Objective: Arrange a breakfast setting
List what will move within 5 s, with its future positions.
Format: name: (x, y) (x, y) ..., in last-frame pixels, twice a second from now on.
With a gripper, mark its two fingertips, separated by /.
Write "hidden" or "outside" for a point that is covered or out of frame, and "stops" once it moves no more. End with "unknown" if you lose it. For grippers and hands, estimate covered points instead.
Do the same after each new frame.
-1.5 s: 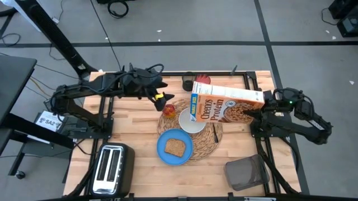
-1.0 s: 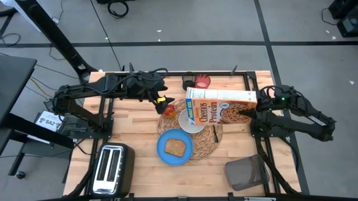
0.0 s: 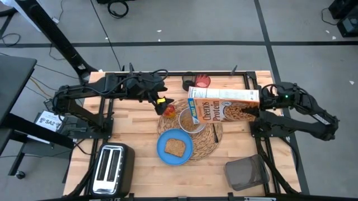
orange Cheerios cereal box: (223, 105) (225, 105) (227, 105) (230, 105) (229, 105) (229, 105) (229, 103) (230, 103) (231, 101) (233, 99) (234, 97)
robot's left gripper: (167, 90)/(173, 100) (168, 89)/(175, 99) (169, 89)/(176, 98) (170, 88)/(176, 98) (170, 88)/(177, 97) (170, 88)/(177, 97) (170, 88)/(177, 97) (170, 88)/(177, 97) (172, 84)/(178, 93) (174, 75)/(179, 86) (174, 69)/(179, 80)
robot's right gripper: (240, 110)/(239, 101) (244, 111)/(244, 102) (246, 111)/(245, 103) (246, 111)/(245, 102) (246, 111)/(245, 102) (245, 111)/(244, 102) (245, 110)/(245, 101) (245, 110)/(245, 101) (246, 109)/(246, 100) (248, 108)/(246, 99) (250, 106)/(248, 96)

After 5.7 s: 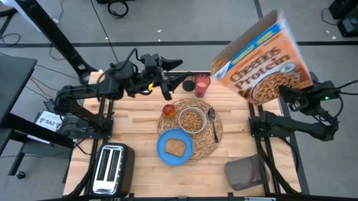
orange Cheerios cereal box: (263, 59) (278, 39) (264, 37) (250, 35) (232, 34) (211, 35) (204, 31) (169, 22) (144, 26) (136, 46) (138, 53)
robot's left gripper: (182, 61)/(187, 73) (195, 60)/(199, 74) (198, 64)/(202, 78) (199, 64)/(203, 79) (202, 64)/(206, 79) (199, 54)/(204, 67) (196, 51)/(199, 58) (163, 41)/(168, 49) (134, 42)/(140, 48) (127, 62)/(132, 66) (131, 73)/(136, 77)
robot's right gripper: (277, 84)/(271, 74) (281, 68)/(272, 58) (262, 63)/(253, 54) (264, 61)/(254, 51) (244, 61)/(236, 52) (229, 63)/(223, 54) (224, 65)/(218, 52) (224, 71)/(220, 54) (228, 67)/(227, 50) (228, 60)/(231, 44) (221, 56)/(227, 43)

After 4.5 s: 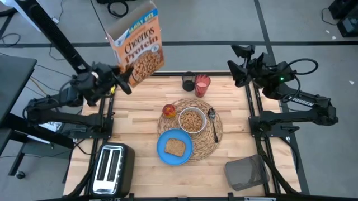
orange Cheerios cereal box: (136, 46) (138, 53) (139, 61) (138, 66) (135, 69) (132, 73) (130, 77) (128, 81) (126, 86) (126, 94) (126, 94)
robot's left gripper: (127, 62)/(132, 66) (131, 73)/(136, 77) (130, 76)/(135, 80) (131, 82)/(137, 85) (128, 88)/(133, 90) (125, 89)/(130, 90) (124, 91)/(131, 93) (120, 94)/(129, 96) (118, 100)/(126, 103) (114, 107)/(122, 110) (113, 108)/(120, 111)
robot's right gripper: (228, 60)/(231, 44) (221, 56)/(227, 43) (221, 57)/(226, 43) (220, 58)/(226, 44) (218, 59)/(224, 46) (217, 59)/(223, 46) stops

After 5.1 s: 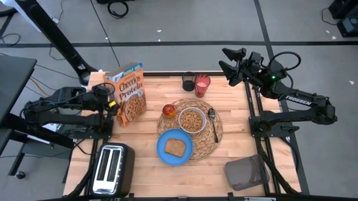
orange Cheerios cereal box: (126, 94) (127, 83) (132, 80) stops
robot's left gripper: (112, 105)/(120, 108) (118, 99)/(127, 102) (120, 110)/(129, 115) (142, 115)/(143, 119) (143, 116)/(143, 118) (141, 116)/(141, 118) (139, 121)/(139, 123) (138, 123)/(137, 125) (138, 126)/(137, 128) (139, 120)/(139, 122) (139, 120)/(139, 122)
robot's right gripper: (219, 60)/(222, 48) (221, 60)/(224, 48) (216, 69)/(218, 57) (221, 77)/(221, 75) (217, 90)/(217, 89) (222, 109)/(222, 107) (223, 116)/(223, 115) (223, 120)/(222, 119) (221, 116)/(221, 114) stops

